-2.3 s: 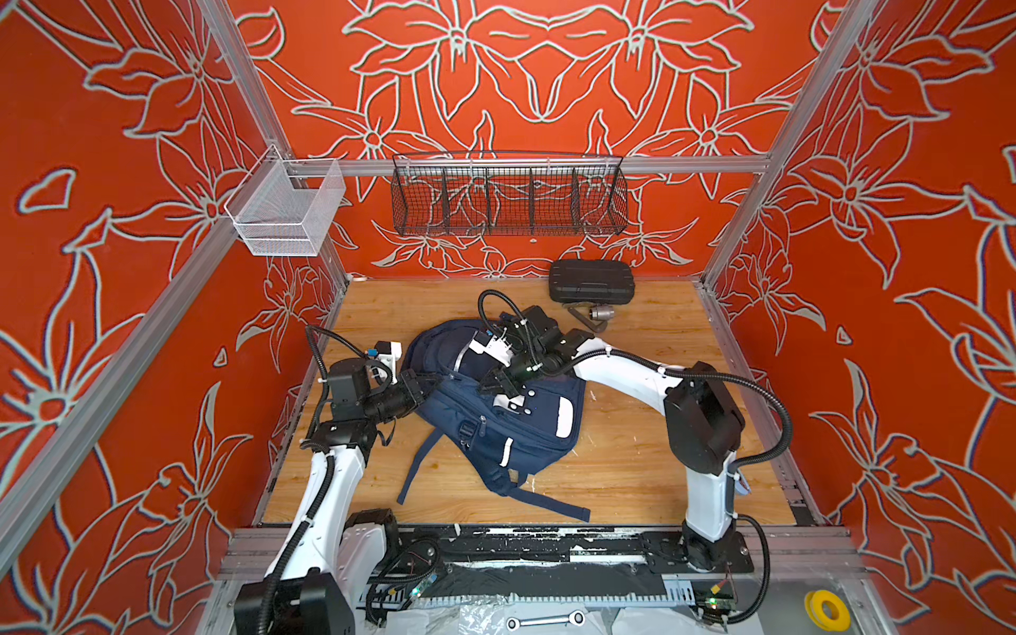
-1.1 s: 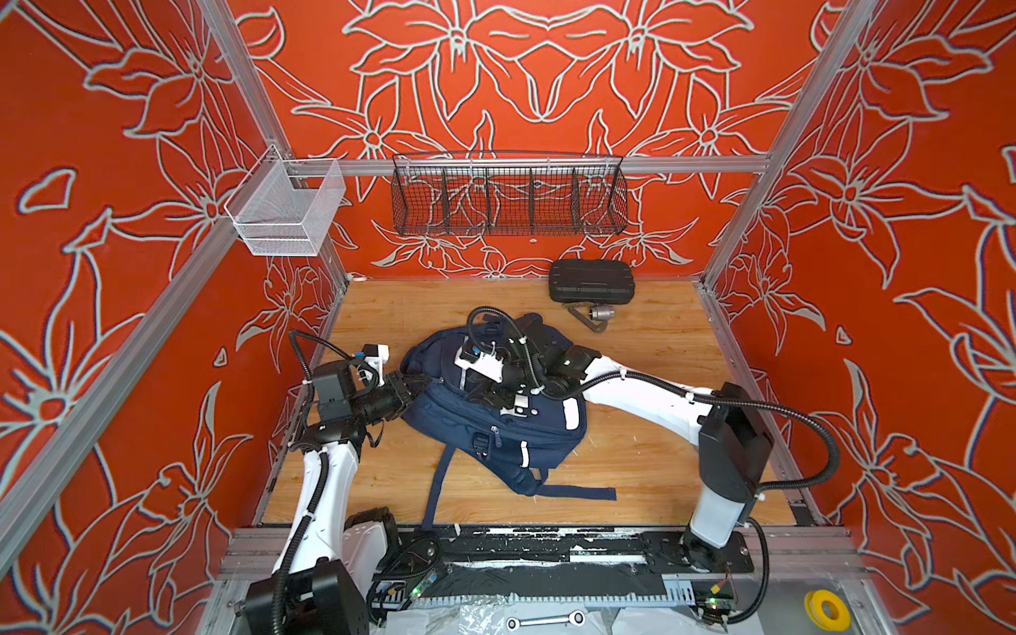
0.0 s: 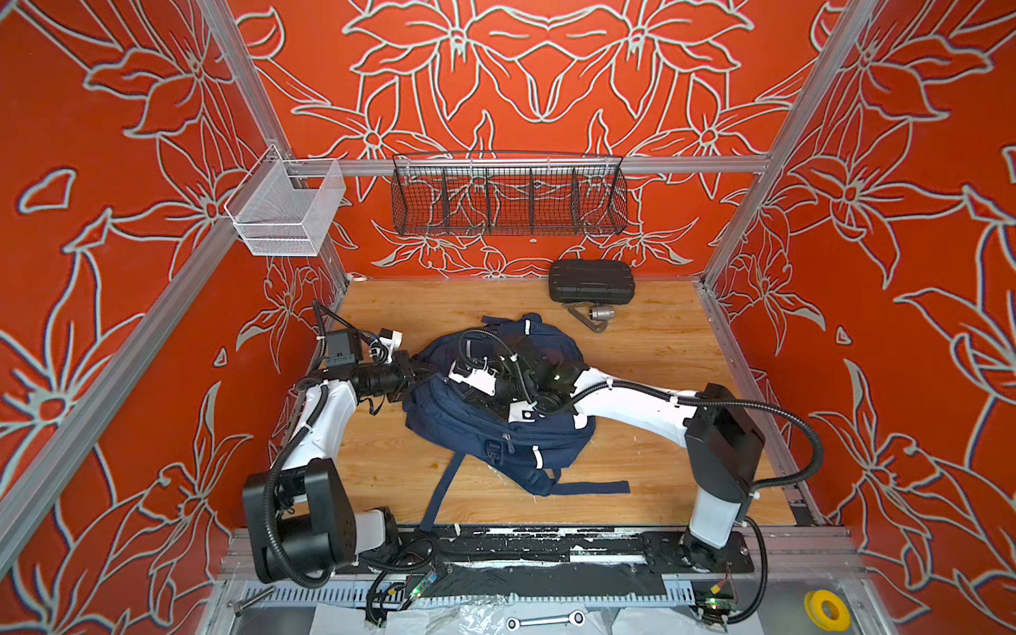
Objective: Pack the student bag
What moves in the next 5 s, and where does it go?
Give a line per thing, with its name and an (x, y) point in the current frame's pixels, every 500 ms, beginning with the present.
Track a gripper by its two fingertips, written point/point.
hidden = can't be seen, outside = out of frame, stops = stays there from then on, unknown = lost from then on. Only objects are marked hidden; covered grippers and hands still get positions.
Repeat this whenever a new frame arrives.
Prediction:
navy blue backpack: (498, 402) (505, 400) (502, 402) (500, 402) (500, 401) (502, 400) (502, 400) (502, 400) (501, 396) (492, 381) (481, 360)
left gripper: (426, 376)/(424, 370) (440, 376)/(438, 370) (435, 370)/(432, 364) (432, 369)/(429, 363) (435, 365)/(432, 359) (438, 358)/(438, 349) (425, 367)/(423, 352) (426, 398)/(424, 386) (435, 383)/(433, 375) (443, 352)/(442, 346) (453, 326)/(453, 320)
right gripper: (473, 398)/(478, 403) (478, 413)/(483, 418) (481, 402)/(486, 406) (481, 405)/(487, 409) (480, 407)/(485, 411) (476, 409)/(480, 414) (472, 410)/(477, 415) (469, 410)/(473, 414) (475, 400)/(479, 404) (483, 360)/(487, 365) (484, 301)/(486, 307)

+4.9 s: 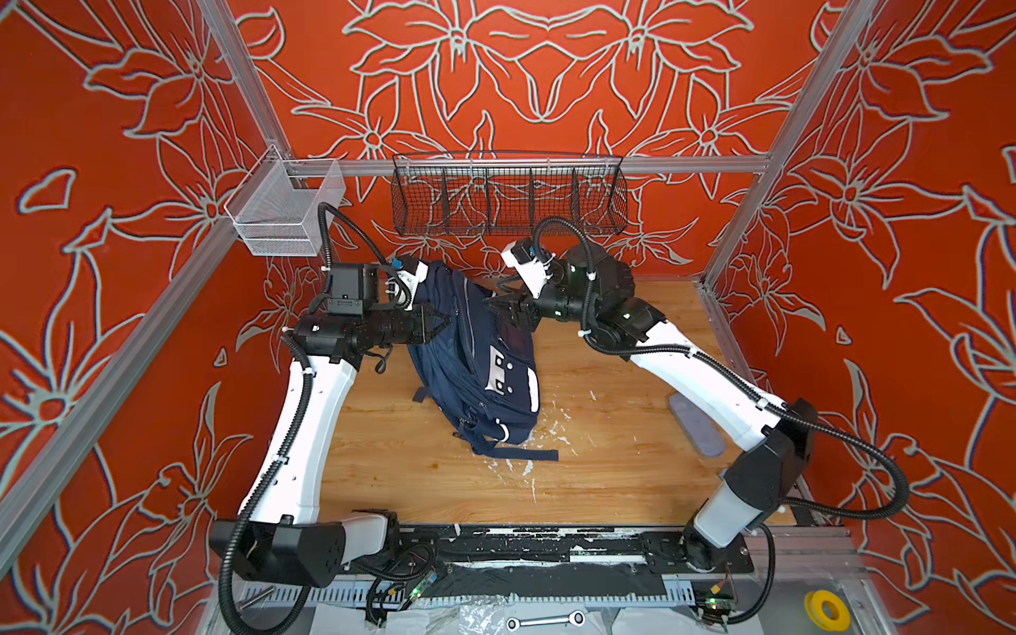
navy blue backpack: (478, 357) (487, 364) (479, 358) (461, 349) (436, 332) (438, 332) (443, 335) (444, 336) (444, 337) (446, 338) (452, 341)
left gripper: (448, 325)/(448, 319) (464, 324)/(464, 318) (471, 315)/(471, 309) (474, 304)/(474, 298) (475, 305)/(475, 299) (473, 339)/(471, 333) (475, 351)/(471, 344) (476, 352)/(473, 346) (475, 354)/(472, 348) (472, 358)/(468, 351) (460, 370)/(457, 364)
right gripper: (491, 300)/(492, 306) (475, 300)/(477, 307) (476, 297)/(478, 303) (476, 293)/(478, 301) (477, 293)/(479, 304) (483, 329)/(484, 338) (500, 343)/(493, 361) (482, 349)/(480, 363) (477, 351)/(475, 361) (479, 349)/(479, 355) (498, 340)/(498, 345)

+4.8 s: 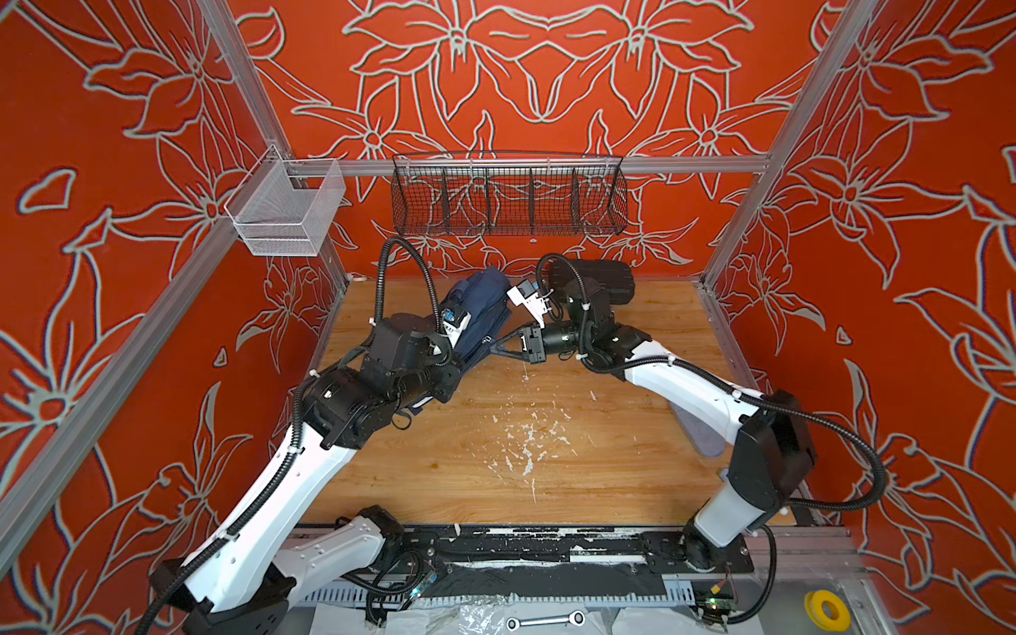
navy blue backpack: (449, 340) (459, 344) (464, 341) (480, 333) (512, 319) (520, 334) (510, 368) (504, 375) (501, 380) stops
lavender pencil case: (695, 424) (695, 424) (695, 424) (695, 424) (695, 424) (695, 424) (695, 424) (693, 426) (646, 391) (562, 360) (510, 348)
left gripper: (465, 365)/(462, 359) (449, 381)/(446, 375) (461, 372)/(457, 366) (482, 356)/(479, 350) (519, 320)/(517, 313) (505, 332)/(502, 327) (456, 381)/(451, 376) (450, 389)/(440, 374) (458, 389)/(448, 369) (495, 386)/(494, 365) (514, 377)/(510, 361)
right gripper: (487, 346)/(487, 351) (519, 327)/(519, 332) (521, 329)/(522, 334) (557, 323)/(556, 333) (606, 326)/(605, 338) (636, 347)/(637, 362) (654, 378)/(659, 397) (667, 400)/(686, 404) (630, 369)/(648, 370) (553, 332)/(568, 338) (503, 319)/(519, 329)

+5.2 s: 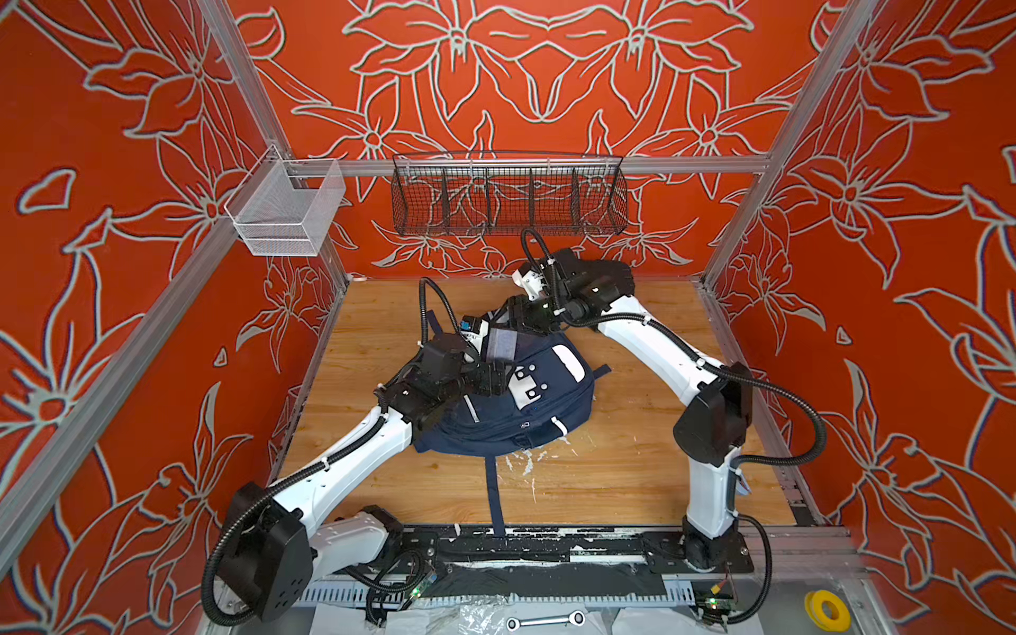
lavender pencil case: (502, 346) (498, 349) (424, 346) (383, 354) (389, 359) (414, 376) (443, 373) (453, 372) (463, 370) hidden hidden
left gripper: (511, 373)/(503, 359) (505, 367)/(497, 360) (433, 364)/(424, 359) (397, 368)/(389, 364) (400, 373)/(392, 367) (424, 387)/(416, 381) (449, 381)/(443, 375) (459, 379)/(452, 370) (468, 377)/(460, 365) (446, 383)/(440, 367) (449, 360)/(444, 340)
right gripper: (494, 319)/(511, 329) (491, 314)/(514, 330) (508, 322)/(522, 337) (449, 418)/(463, 432) (452, 416)/(462, 424) (481, 383)/(487, 387) (487, 386)/(494, 391) (490, 382)/(496, 387) (492, 379)/(498, 383) (491, 379)/(497, 384) (535, 365)/(543, 381)

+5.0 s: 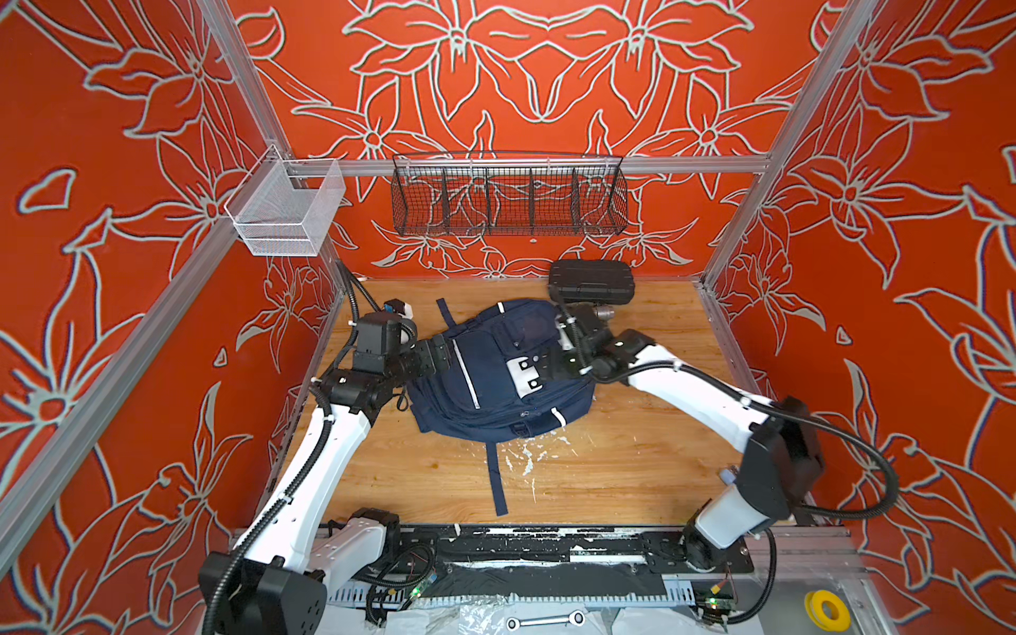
small light blue stapler: (733, 479) (733, 479) (733, 480) (732, 480) (711, 449) (681, 404) (664, 383) (664, 384) (663, 384) (662, 383) (595, 343)
left gripper: (449, 360)/(444, 340) (457, 352)/(452, 332) (463, 352)/(459, 331) (472, 348)/(469, 325) (480, 344)/(477, 321) (481, 348)/(478, 323) (476, 352)/(473, 328) (472, 355)/(469, 330) (473, 358)/(470, 332) (476, 359)/(473, 333) (493, 352)/(490, 331)
right gripper: (535, 365)/(543, 381) (675, 413)/(708, 457) (699, 424)/(732, 479) (714, 437)/(743, 491) (688, 420)/(720, 464) (655, 385)/(689, 417) (645, 371)/(673, 392) (652, 383)/(672, 394) (652, 384)/(669, 392) (652, 383)/(667, 389) (589, 348)/(601, 355)

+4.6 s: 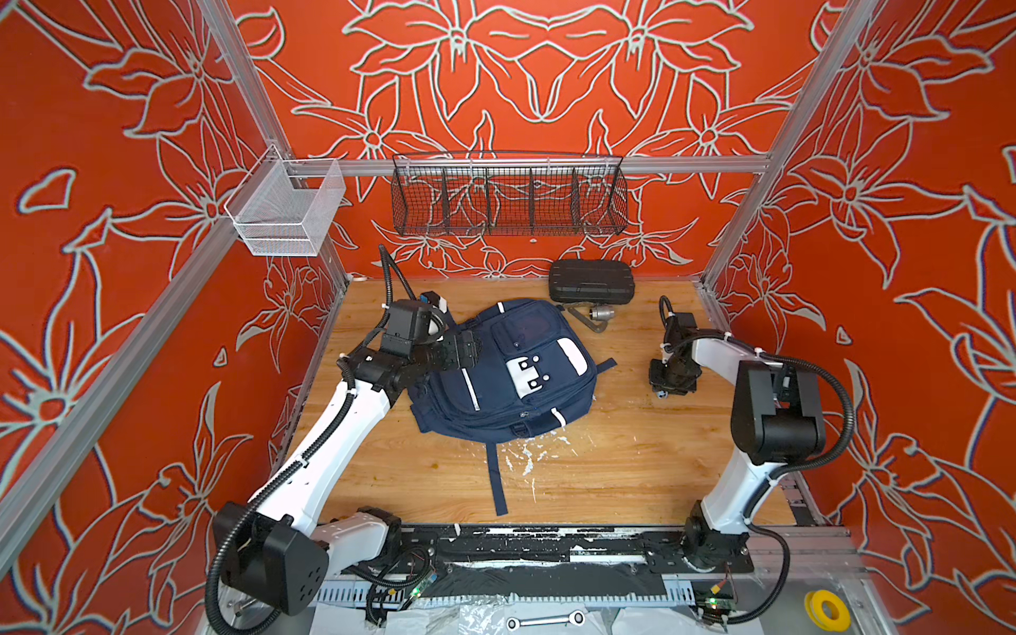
small light blue stapler: (662, 383) (578, 333) (522, 349) (506, 348) (489, 351) (468, 354) (396, 359) (392, 365) (405, 365) (444, 370) (459, 364)
left gripper: (476, 359)/(473, 333) (497, 351)/(494, 330) (510, 359)/(508, 337) (506, 357)/(505, 340) (489, 353)/(488, 344) (465, 352)/(465, 344) (392, 357)/(394, 349) (387, 363)/(390, 355) (399, 364)/(402, 356) (436, 369)/(439, 361) (453, 365)/(455, 356)
right gripper: (652, 383)/(667, 389) (573, 340)/(584, 346) (522, 357)/(533, 362) (510, 356)/(521, 364) (507, 361)/(525, 374) (508, 367)/(527, 381) (464, 390)/(477, 400) (451, 396)/(461, 405) (464, 385)/(472, 392) (481, 376)/(489, 381) (483, 374)/(491, 379)

